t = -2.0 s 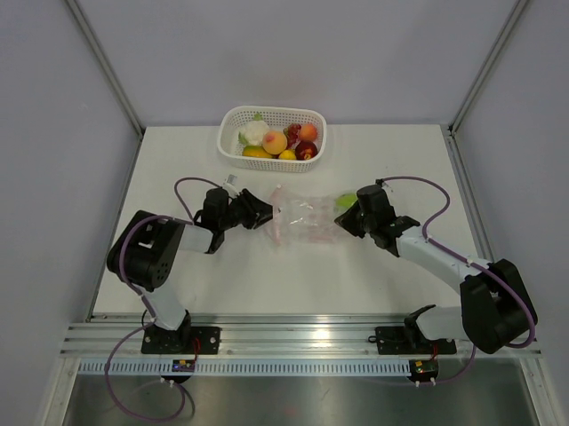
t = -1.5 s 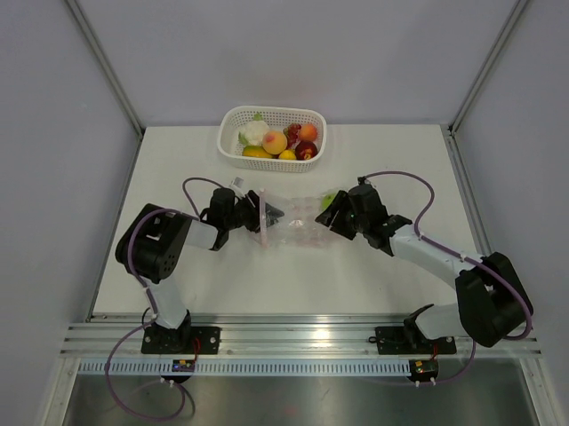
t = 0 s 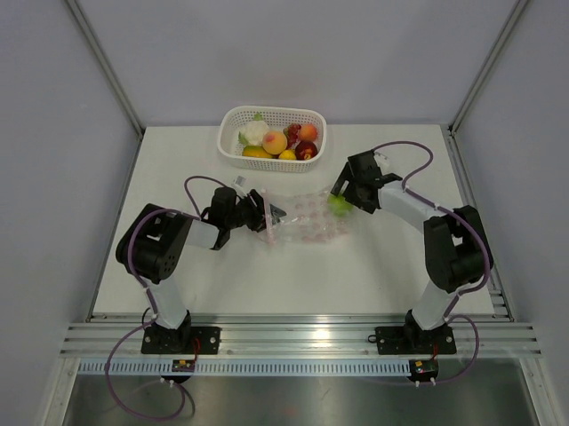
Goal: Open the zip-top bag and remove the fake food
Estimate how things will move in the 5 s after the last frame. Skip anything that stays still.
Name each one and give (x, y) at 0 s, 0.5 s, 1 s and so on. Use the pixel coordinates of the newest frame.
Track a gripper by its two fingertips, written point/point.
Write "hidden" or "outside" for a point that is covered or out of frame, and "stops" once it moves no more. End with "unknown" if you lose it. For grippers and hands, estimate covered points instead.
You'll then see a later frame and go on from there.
clear zip-top bag with pink dots: (307, 217) (307, 217) (307, 216) (307, 215) (303, 217) (299, 217) (302, 216) (303, 215) (297, 213) (291, 210) (287, 211)
green fake apple: (340, 204) (340, 204) (341, 204) (341, 204) (337, 207) (324, 205) (327, 203) (330, 198) (325, 194) (312, 199) (293, 212)
robot's right gripper: (337, 194)/(360, 206) (330, 188)/(350, 199) (332, 191)/(354, 204) (336, 192)/(355, 203) (330, 196)/(350, 206) (321, 197)/(346, 206) (328, 195)/(349, 204) (341, 199)/(341, 199) (330, 190)/(330, 190) (325, 192)/(325, 192) (322, 197)/(322, 197)

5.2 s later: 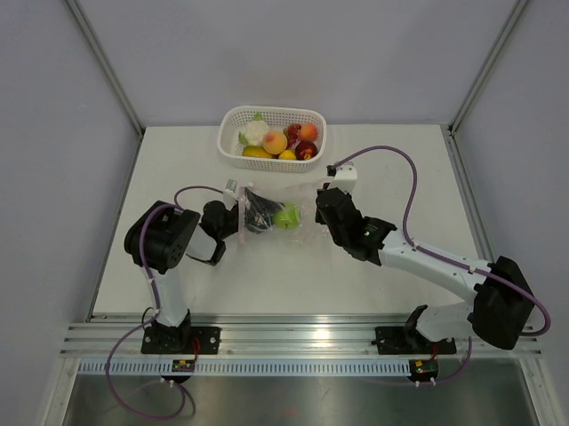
clear zip-top bag with pink dots: (285, 213) (285, 216) (289, 216) (294, 214) (304, 214) (311, 217) (313, 217) (315, 216) (322, 209) (337, 194) (341, 191)
green fake apple: (286, 216) (284, 220) (285, 222) (285, 223) (280, 221) (276, 218) (263, 206) (247, 186) (243, 143) (241, 136) (239, 134)
robot's left gripper: (279, 216)/(283, 204) (278, 220)/(284, 206) (281, 222)/(294, 210) (280, 224)/(293, 214) (278, 222)/(291, 212) (272, 220)/(283, 207) (262, 217)/(275, 206) (240, 197)/(255, 184) (234, 147)/(248, 133) (234, 140)/(247, 125) (229, 137)/(243, 123)
robot's right gripper: (322, 200)/(322, 200) (321, 204)/(321, 204) (327, 200)/(327, 200) (328, 200)/(328, 200) (345, 198)/(345, 198) (351, 206)/(351, 206) (357, 204)/(357, 204) (359, 205)/(359, 205) (362, 204)/(362, 204) (382, 174)/(382, 174) (374, 166)/(385, 175)

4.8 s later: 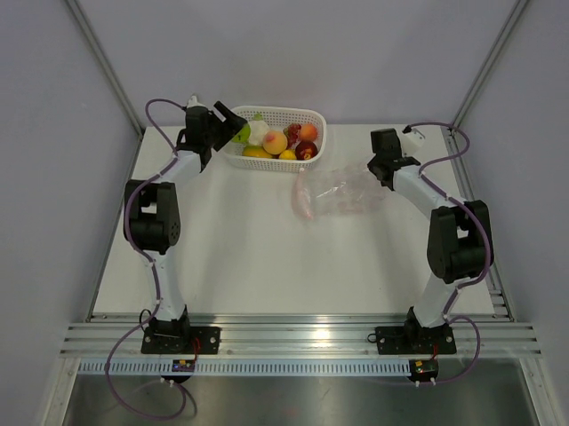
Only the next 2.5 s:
green fake apple: (238, 131) (239, 139) (239, 145) stops
robot's left gripper: (229, 136)/(243, 121) (228, 144)/(244, 128) (225, 144)/(241, 127) (204, 148)/(221, 129) (200, 212)/(217, 199) (198, 233)/(217, 225)
robot's right gripper: (379, 167)/(382, 169) (373, 156)/(395, 174) (378, 148)/(400, 169) (377, 157)/(400, 176) (381, 194)/(404, 208) (385, 224)/(406, 235)

